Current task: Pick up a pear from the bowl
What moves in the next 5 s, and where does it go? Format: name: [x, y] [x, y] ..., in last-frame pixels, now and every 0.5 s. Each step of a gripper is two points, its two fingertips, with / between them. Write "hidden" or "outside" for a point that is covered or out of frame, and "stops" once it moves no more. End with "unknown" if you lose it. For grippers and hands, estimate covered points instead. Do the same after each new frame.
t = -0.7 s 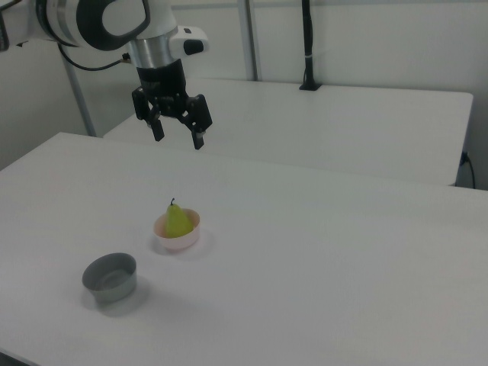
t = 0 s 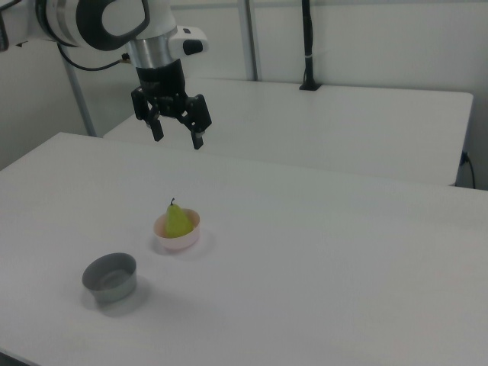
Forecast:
green pear: [178, 223] [178, 223] [178, 223] [178, 223] [178, 223] [178, 223] [176, 218] [172, 205] [167, 192] [171, 165] [197, 167]
gripper: [198, 147]/[162, 140] [203, 149]/[161, 150] [188, 166]/[149, 166] [190, 187]/[154, 188] [189, 208]/[155, 209] [190, 219]/[162, 220] [186, 220]/[168, 221] [184, 210]/[166, 211] [174, 189]/[155, 189] [181, 157]/[162, 156] [194, 150]/[174, 148]

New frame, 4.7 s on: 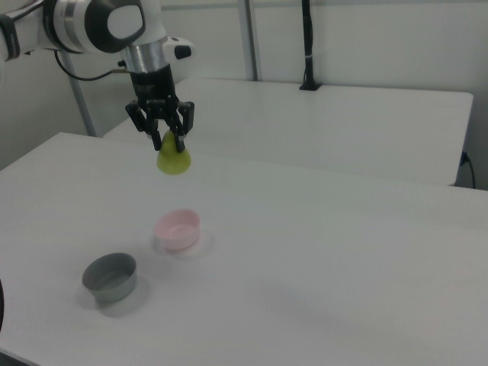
green pear: [173, 155] [213, 175] [252, 195] [284, 226] [297, 260] [300, 276] stops
gripper: [181, 151]/[161, 150] [212, 153]/[190, 150] [258, 178]/[234, 176] [293, 221]/[271, 219] [311, 262]/[290, 258] [309, 275]/[288, 271] [315, 274]/[280, 268] [299, 250]/[258, 242] [252, 197]/[210, 187] [196, 164]/[162, 152] [175, 148]/[140, 138]

